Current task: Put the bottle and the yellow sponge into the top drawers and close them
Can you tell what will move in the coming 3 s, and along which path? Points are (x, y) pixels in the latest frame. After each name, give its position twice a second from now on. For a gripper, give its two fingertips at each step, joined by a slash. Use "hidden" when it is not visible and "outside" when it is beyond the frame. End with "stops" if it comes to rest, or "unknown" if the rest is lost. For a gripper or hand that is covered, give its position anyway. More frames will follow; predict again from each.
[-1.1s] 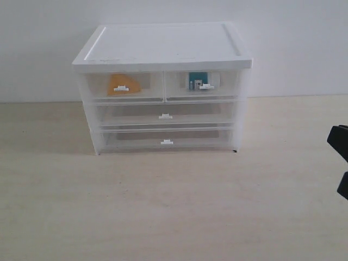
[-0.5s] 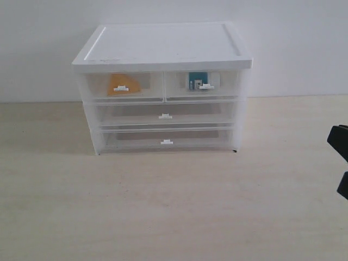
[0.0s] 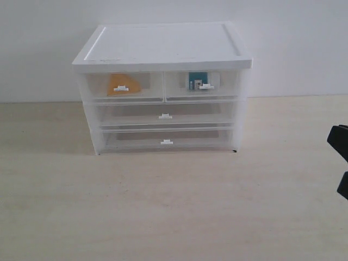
robot's right gripper: (332, 133)/(332, 133) (332, 133)/(332, 133) (335, 133)/(336, 133) outside outside stops

